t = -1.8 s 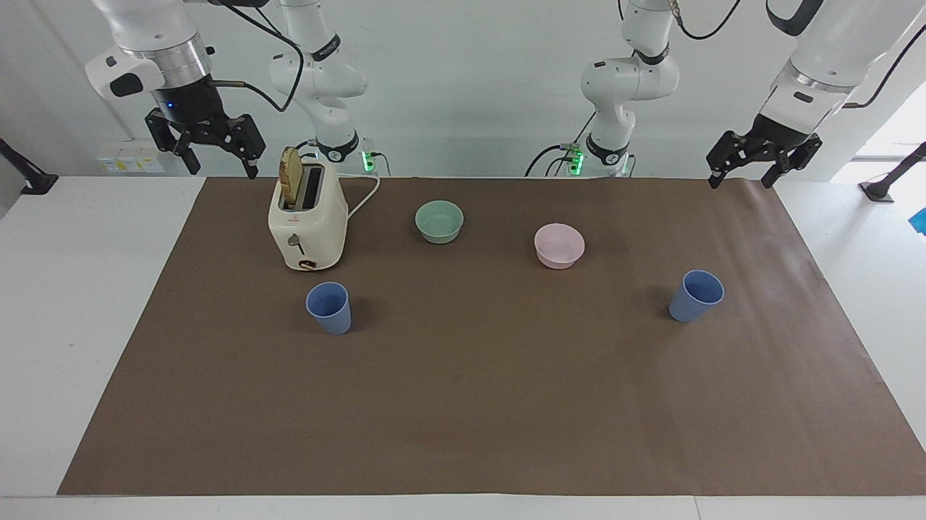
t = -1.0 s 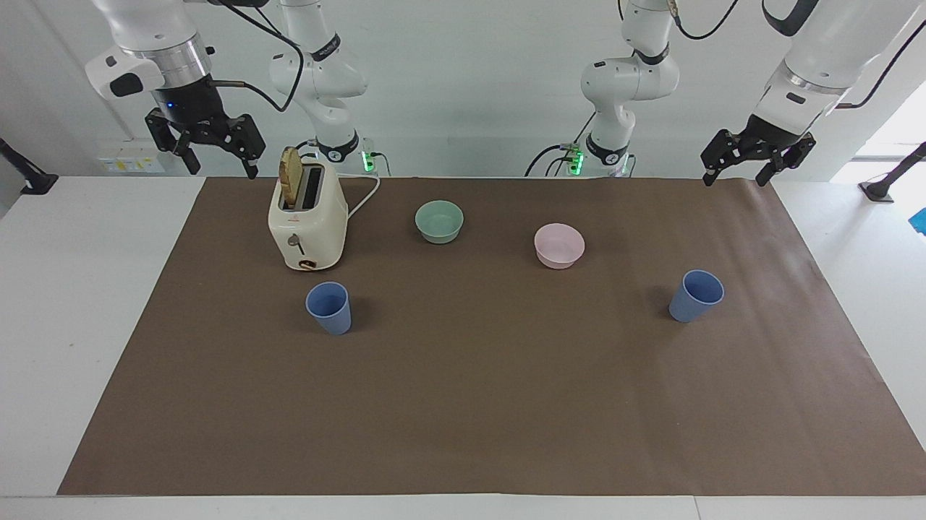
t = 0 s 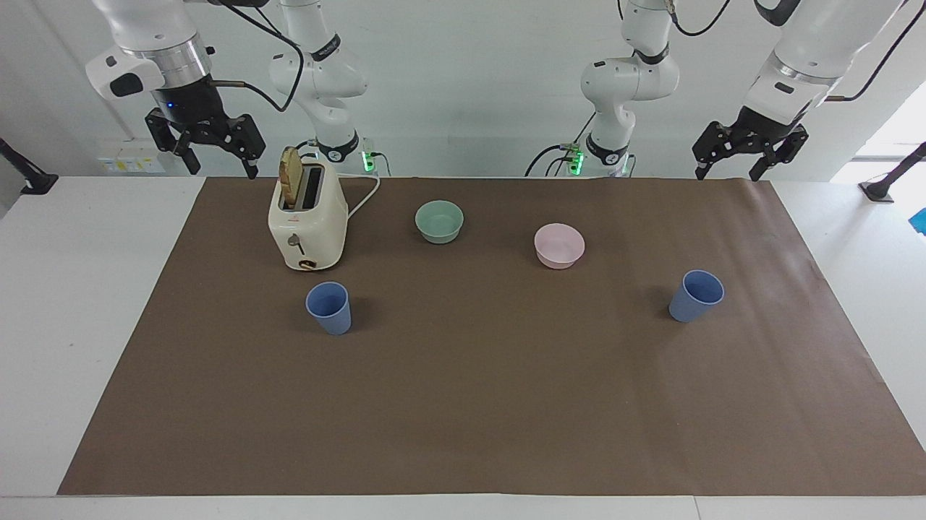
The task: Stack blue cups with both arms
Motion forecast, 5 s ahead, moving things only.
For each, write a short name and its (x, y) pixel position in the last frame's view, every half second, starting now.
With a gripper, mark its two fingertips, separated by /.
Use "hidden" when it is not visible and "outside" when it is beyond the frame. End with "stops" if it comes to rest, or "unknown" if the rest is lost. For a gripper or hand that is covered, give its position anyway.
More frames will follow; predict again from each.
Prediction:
blue cup: (696, 295) (696, 295) (696, 295) (696, 295) (696, 295) (696, 295) (697, 295) (704, 290) (652, 280) (614, 275) (572, 278)
robot's left gripper: (712, 176)/(762, 176) (730, 201)/(779, 200) (750, 258)/(795, 255) (722, 288)/(761, 284) (706, 287)/(744, 286) (709, 290)/(732, 289) (717, 291)/(722, 290) (726, 288)/(728, 288) (684, 271)/(686, 271) (596, 264)/(598, 264) (539, 284)/(541, 284)

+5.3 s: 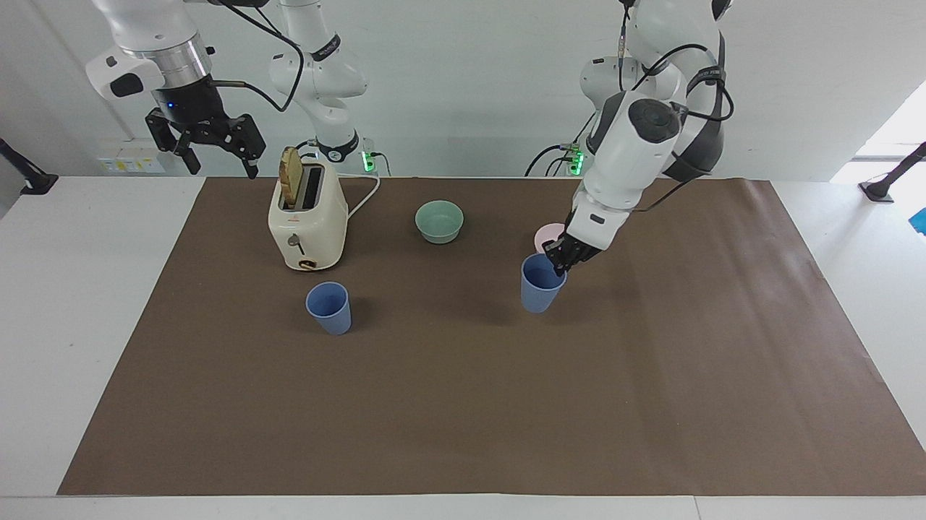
blue cup: (541, 283) (504, 297) (505, 299) stops
robot's left gripper: (524, 289)/(526, 289) (519, 290)/(521, 289) (523, 293)/(524, 293) (523, 296)/(529, 294) (513, 298)/(549, 291) (573, 295)/(615, 287) (637, 256)/(683, 253) (675, 220)/(724, 217) (685, 202)/(734, 199) (700, 197)/(749, 193) (694, 196)/(743, 193)
robot's right gripper: (197, 170)/(251, 175) (197, 170)/(251, 175) (197, 170)/(251, 175) (197, 170)/(251, 175) (202, 172)/(256, 176) (218, 209)/(267, 211) (239, 269)/(285, 272) (266, 306)/(310, 307) (277, 305)/(319, 303) (283, 306)/(322, 303) (301, 312)/(309, 311)

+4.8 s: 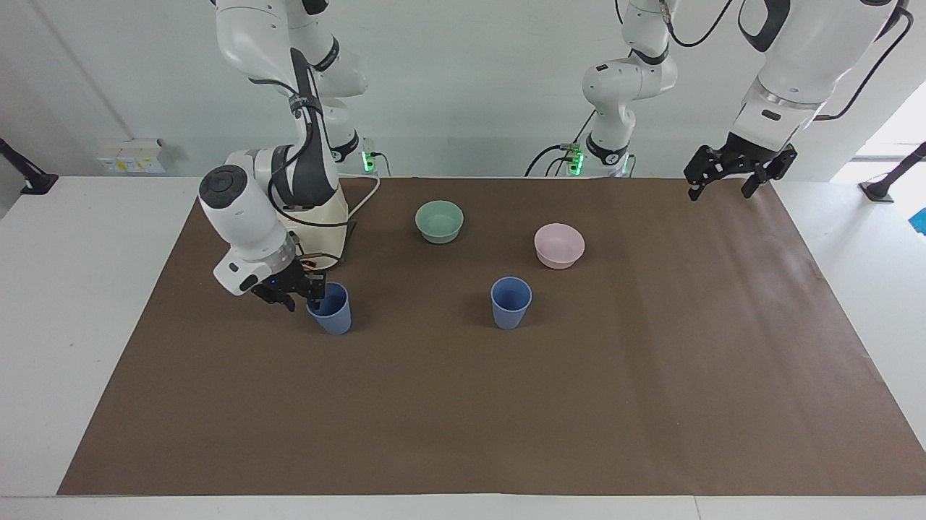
blue cup: (330, 308) (330, 308) (354, 303) (415, 288) (468, 274) (511, 257) (511, 273) (509, 282) stops
robot's right gripper: (295, 310)/(314, 308) (305, 312)/(308, 312) (337, 300)/(339, 300) (412, 277)/(414, 278) (459, 266)/(462, 266) (488, 253)/(491, 253) (489, 270)/(492, 270) (488, 278)/(491, 278) (490, 279)/(492, 279) (486, 282)/(488, 282) (480, 282)/(493, 284)

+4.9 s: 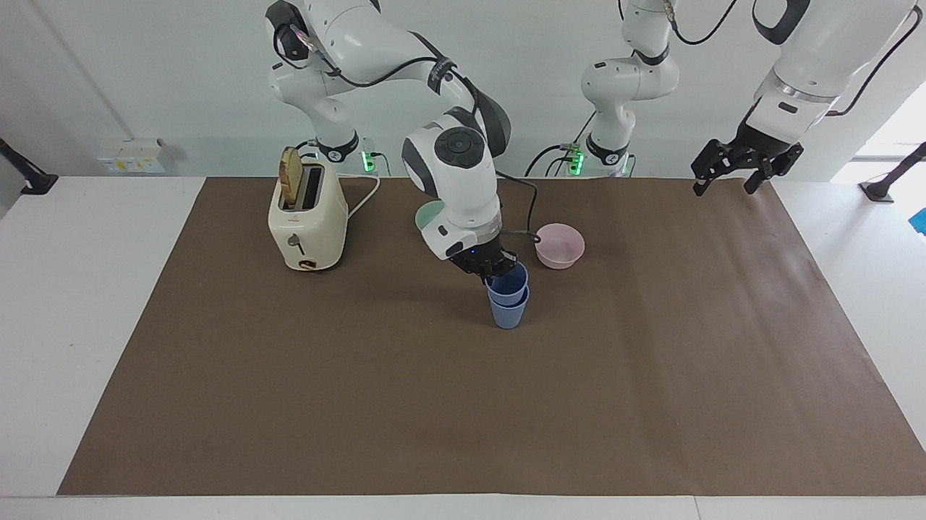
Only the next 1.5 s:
robot's right gripper: (483, 283)/(490, 283) (473, 282)/(499, 285) (400, 291)/(444, 296) (282, 274)/(330, 274)

